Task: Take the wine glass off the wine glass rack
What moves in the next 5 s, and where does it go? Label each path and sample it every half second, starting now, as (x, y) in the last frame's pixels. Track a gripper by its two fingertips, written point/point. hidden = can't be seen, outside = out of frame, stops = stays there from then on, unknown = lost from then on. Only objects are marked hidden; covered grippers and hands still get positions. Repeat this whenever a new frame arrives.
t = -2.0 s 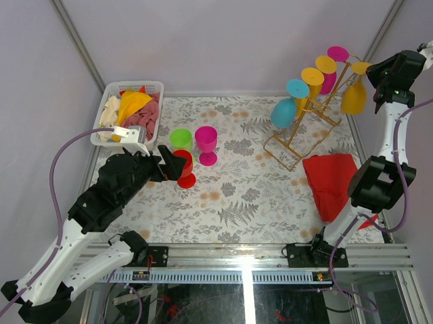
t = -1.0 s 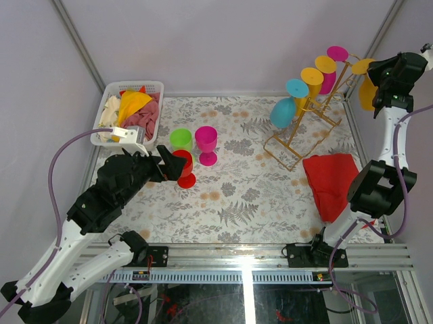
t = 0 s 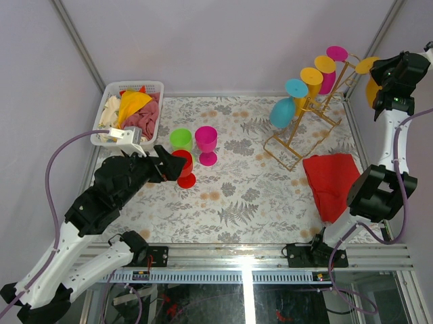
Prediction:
yellow plastic wine glass: (373, 84) (378, 87) (367, 119) (348, 139) (323, 140) (290, 149) (250, 161) (227, 161) (220, 161) (218, 162) (216, 162)
robot's left gripper: (164, 158)/(186, 158) (164, 158)/(185, 158) (162, 158)/(183, 158) (164, 159)/(186, 157) (166, 160)/(187, 158) (174, 160)/(195, 158) (182, 160)/(201, 161) (207, 163)/(216, 167) (213, 166)/(217, 168) stops
robot's right gripper: (378, 62)/(378, 62) (386, 67)/(386, 67) (378, 98)/(378, 98) (356, 123)/(356, 123) (323, 121)/(323, 121) (290, 141)/(290, 141) (244, 156)/(244, 156) (221, 158)/(221, 158) (218, 156)/(218, 156) (220, 159)/(221, 157) (230, 170)/(234, 159)

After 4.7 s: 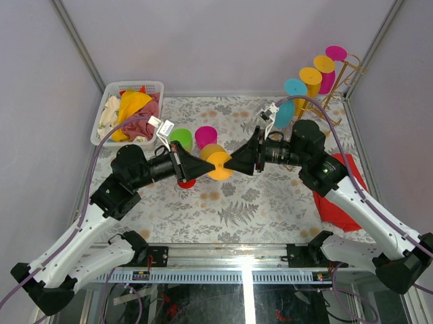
yellow plastic wine glass: (216, 162) (216, 161) (214, 160) (213, 159) (215, 157) (219, 152) (214, 165) (213, 188) (219, 195) stops
robot's left gripper: (215, 166)/(215, 166) (214, 166)/(214, 166) (212, 165)/(212, 165) (212, 164)/(212, 164) (212, 164)/(212, 164) (208, 162)/(214, 166) (190, 152)/(201, 160) (192, 153)/(206, 157) (212, 162)/(225, 166) (220, 173)/(227, 179) (221, 176)/(224, 181)
robot's right gripper: (224, 164)/(228, 158) (224, 170)/(228, 161) (219, 170)/(220, 167) (220, 170)/(220, 169) (220, 169)/(220, 168) (223, 166)/(223, 166) (226, 198)/(226, 198) (234, 216)/(234, 216) (240, 223)/(240, 223) (239, 218)/(239, 218) (239, 218)/(239, 218)

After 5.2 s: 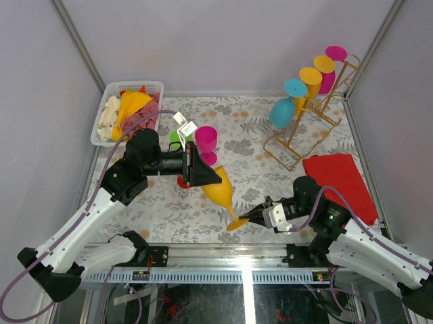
yellow plastic wine glass: (221, 192) (220, 192) (219, 191) (219, 192) (219, 190) (218, 189) (219, 189) (218, 187) (211, 178) (209, 172) (208, 169)
robot's left gripper: (221, 178)/(223, 180) (221, 179)/(221, 179) (220, 178)/(221, 180) (220, 182)/(220, 182) (219, 179)/(219, 179) (219, 178)/(219, 178) (213, 165)/(213, 165) (228, 180)/(228, 180) (221, 170)/(221, 170) (217, 164)/(218, 165) (217, 164)/(223, 166)
robot's right gripper: (239, 218)/(239, 218) (239, 218)/(239, 218) (238, 217)/(238, 217) (239, 217)/(239, 217) (239, 214)/(238, 212) (240, 217)/(239, 206) (246, 220)/(244, 196) (254, 165)/(274, 146) (259, 156)/(282, 142) stops

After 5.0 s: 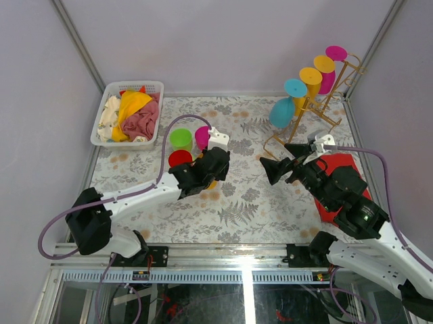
robot's left gripper: (217, 164)/(224, 166) (209, 153)/(227, 157) (191, 147)/(215, 153) (182, 157)/(207, 162) (177, 158)/(202, 162) (174, 158)/(198, 162) stops
robot's right gripper: (261, 157)/(284, 144) (260, 149)/(284, 138) (284, 95)/(313, 96) (304, 84)/(320, 92) (302, 84)/(313, 90) (302, 84)/(310, 90) (302, 82)/(309, 87) (300, 86)/(304, 90) (301, 85)/(302, 86) (300, 85)/(301, 85) (303, 81)/(303, 82)

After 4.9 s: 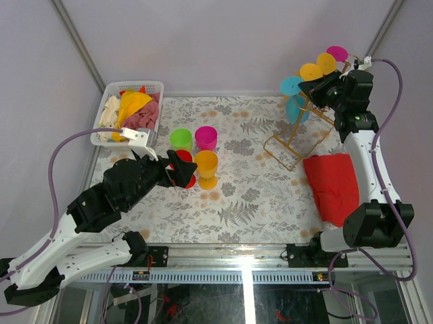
blue plastic wine glass: (295, 101) (293, 97) (290, 99) (288, 97) (279, 92) (257, 104) (240, 147) (233, 162) (232, 166) (230, 168) (224, 164)
robot's left gripper: (173, 160)/(196, 164) (173, 160)/(197, 164) (175, 161)/(198, 164) (176, 162)/(199, 165) (176, 162)/(199, 165) (176, 162)/(199, 164) (183, 160)/(204, 163) (211, 165)/(225, 172) (225, 170)/(229, 172) (229, 173)/(229, 173) (222, 171)/(222, 171)
robot's right gripper: (301, 84)/(301, 85) (303, 80)/(303, 81) (300, 80)/(301, 80) (298, 80)/(298, 80) (291, 75)/(291, 75) (268, 81)/(268, 81) (249, 139)/(249, 139) (237, 157)/(237, 157) (238, 164)/(238, 164) (240, 169)/(240, 166) (234, 182)/(234, 175)

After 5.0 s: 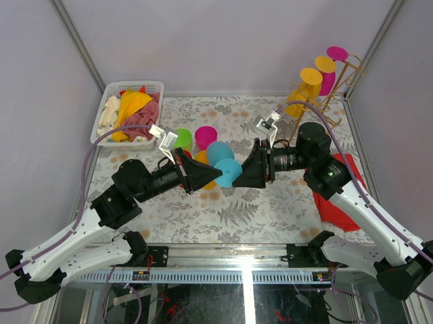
blue plastic wine glass: (224, 164) (221, 163) (215, 163) (210, 169) (215, 189) (213, 200) (219, 195) (221, 195) (222, 198) (218, 199) (218, 198)
robot's left gripper: (222, 170)/(222, 170) (221, 169)/(221, 169) (214, 164)/(218, 168) (189, 155)/(204, 163) (182, 156)/(203, 159) (188, 152)/(206, 151) (210, 172)/(219, 173) (212, 179)/(216, 182) (216, 187)/(216, 191) (215, 192)/(215, 192) (216, 191)/(216, 191)
robot's right gripper: (232, 183)/(232, 177) (225, 179)/(225, 177) (218, 182)/(218, 182) (218, 202)/(218, 202) (230, 219)/(230, 219) (231, 229)/(231, 229) (234, 224)/(234, 224) stops

